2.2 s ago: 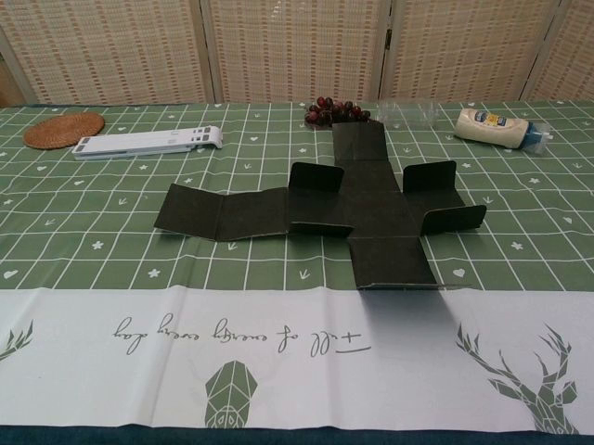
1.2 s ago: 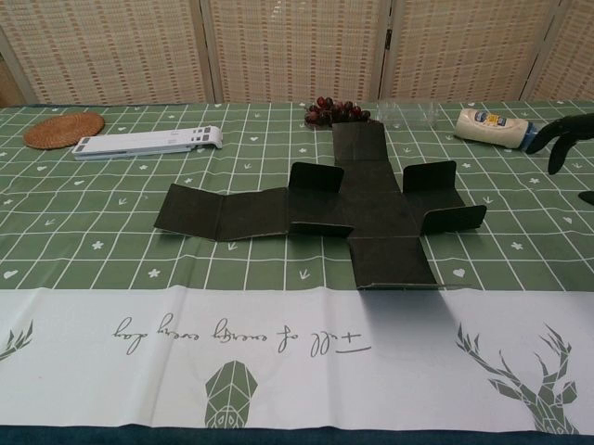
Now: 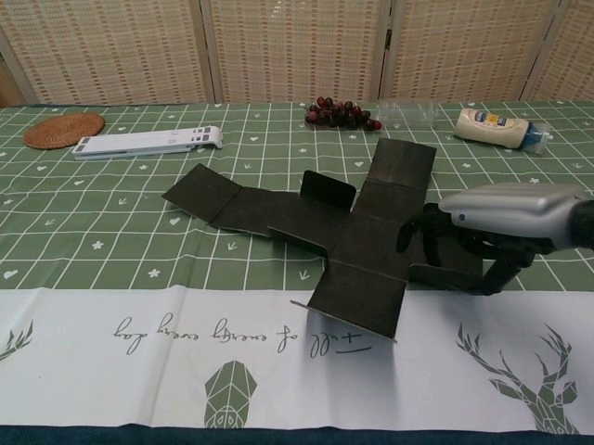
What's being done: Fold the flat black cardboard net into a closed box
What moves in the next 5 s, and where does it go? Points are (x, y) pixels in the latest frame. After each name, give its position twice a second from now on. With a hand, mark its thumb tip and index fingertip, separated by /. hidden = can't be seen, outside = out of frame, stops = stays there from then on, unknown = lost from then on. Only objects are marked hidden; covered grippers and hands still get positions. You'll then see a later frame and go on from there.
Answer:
black cardboard box net: (347, 234) (348, 235) (348, 235) (371, 224) (387, 214) (395, 209) (395, 209) (381, 211) (306, 226) (283, 230) (282, 230)
right robot hand: (450, 287)/(434, 265) (368, 235)/(347, 225) (312, 261)/(271, 245) (312, 224)/(284, 207) (324, 182)/(308, 168) (403, 160)/(393, 155) (512, 187)/(501, 192) (493, 232)/(480, 241) (387, 268)/(369, 281) (340, 244)/(318, 236) (322, 206)/(297, 174)

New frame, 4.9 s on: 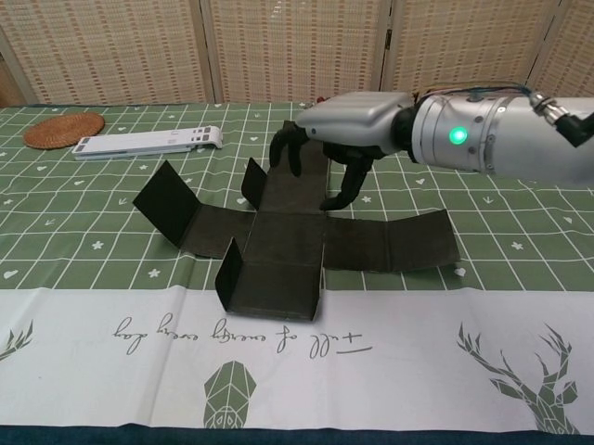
black cardboard box net: (282, 230) (282, 230) (282, 230) (282, 230) (282, 225) (278, 216) (297, 249) (315, 266) (308, 258) (305, 229) (296, 234)
right robot hand: (322, 208)/(297, 175) (320, 198)/(297, 171) (327, 194)/(301, 166) (329, 196)/(307, 174) (319, 196)/(316, 188) (317, 207)/(319, 194) (355, 228)/(351, 211) (388, 244)/(379, 225) (376, 243)/(371, 230) (358, 246)/(355, 236) (349, 228)/(342, 216)

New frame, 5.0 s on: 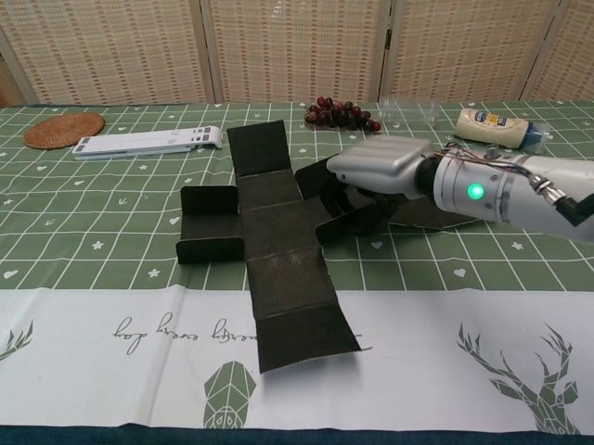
black cardboard box net: (296, 234) (307, 229) (312, 230) (312, 230) (311, 230) (310, 231) (310, 231) (310, 230) (303, 228) (298, 230) (300, 233)
left robot hand: outside outside outside outside outside outside outside outside outside (0, 232)/(23, 159) (119, 238)/(163, 150)
right robot hand: (349, 228)/(342, 216) (362, 218)/(355, 205) (394, 217)/(355, 160) (417, 212)/(376, 155) (416, 214)/(376, 164) (414, 217)/(372, 174) (415, 217)/(372, 177) (418, 216)/(371, 180) (409, 210)/(368, 173) (407, 212)/(368, 166) (410, 218)/(372, 169)

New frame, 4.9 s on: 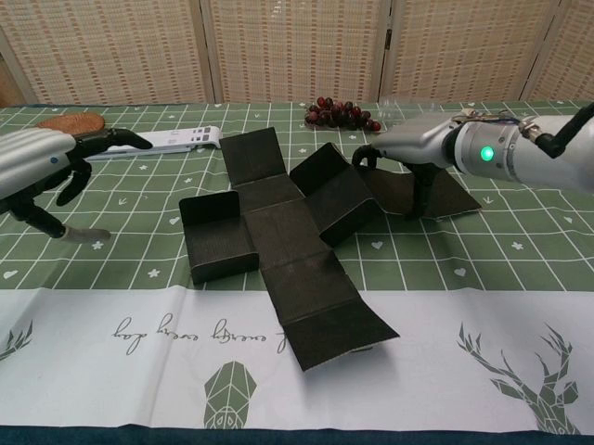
black cardboard box net: (300, 233) (299, 235) (307, 231) (309, 231) (308, 212) (312, 215) (314, 239) (310, 241) (303, 243) (298, 245) (296, 244)
left robot hand: (108, 235)/(150, 146) (162, 250)/(213, 170) (202, 251)/(241, 167) (207, 250)/(245, 169) (219, 246)/(251, 154) (230, 235)/(257, 134) (236, 231)/(251, 134) (248, 243)/(253, 157) (248, 254)/(253, 173) (251, 261)/(253, 184) (255, 266)/(251, 192)
right robot hand: (410, 218)/(372, 169) (408, 221)/(370, 171) (407, 222)/(370, 172) (409, 223)/(371, 175) (406, 225)/(366, 176) (397, 218)/(359, 173) (389, 205)/(362, 175) (373, 197)/(340, 168) (362, 194)/(326, 168) (353, 192)/(316, 168) (339, 190)/(305, 168)

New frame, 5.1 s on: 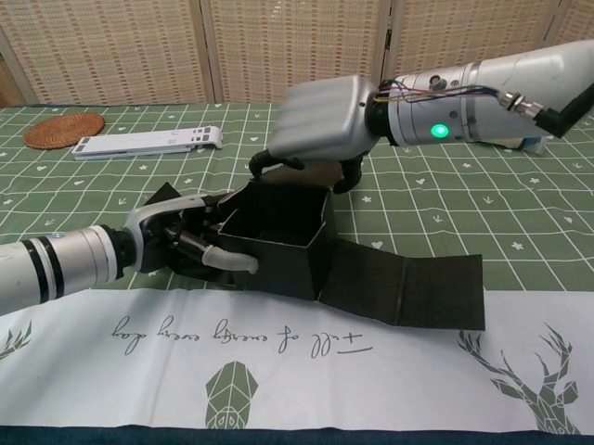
black cardboard box net: (296, 244) (301, 242) (299, 235) (292, 234) (275, 215) (236, 172) (207, 137) (192, 111) (185, 90) (194, 95) (209, 113)
left robot hand: (255, 267)/(251, 194) (256, 269)/(252, 200) (253, 259)/(251, 195) (250, 254)/(248, 188) (232, 234)/(231, 173) (191, 186)/(193, 141) (162, 139)/(164, 113) (149, 106)/(149, 91) (142, 86)/(142, 74) (150, 99)/(150, 82) (165, 132)/(166, 103)
right robot hand: (336, 190)/(303, 168) (324, 184)/(293, 180) (316, 180)/(283, 174) (319, 185)/(247, 157) (334, 164)/(240, 98) (399, 147)/(329, 48) (417, 159)/(378, 29) (406, 166)/(394, 20) (411, 194)/(404, 78) (388, 210)/(376, 111) (347, 205)/(330, 100)

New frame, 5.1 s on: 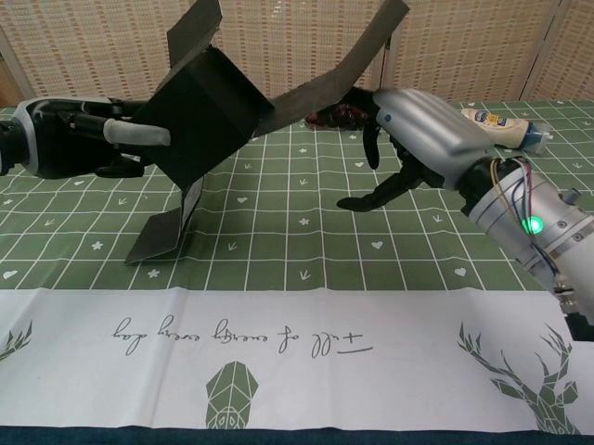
black cardboard box net: (213, 117) (217, 132) (222, 151) (223, 172) (235, 192) (245, 217) (252, 239) (256, 245) stops
left robot hand: (168, 138)/(169, 108) (178, 158)/(181, 118) (191, 179)/(195, 131) (198, 199)/(202, 144) (206, 222)/(213, 156) (218, 251)/(226, 176) (228, 279)/(237, 199) (232, 286)/(239, 206) stops
right robot hand: (339, 204)/(320, 98) (336, 197)/(312, 99) (326, 194)/(293, 108) (303, 194)/(274, 108) (296, 206)/(262, 126) (297, 231)/(266, 167) (308, 251)/(267, 206) (310, 261)/(275, 227) (310, 265)/(276, 235) (310, 268)/(275, 241) (312, 271)/(278, 245)

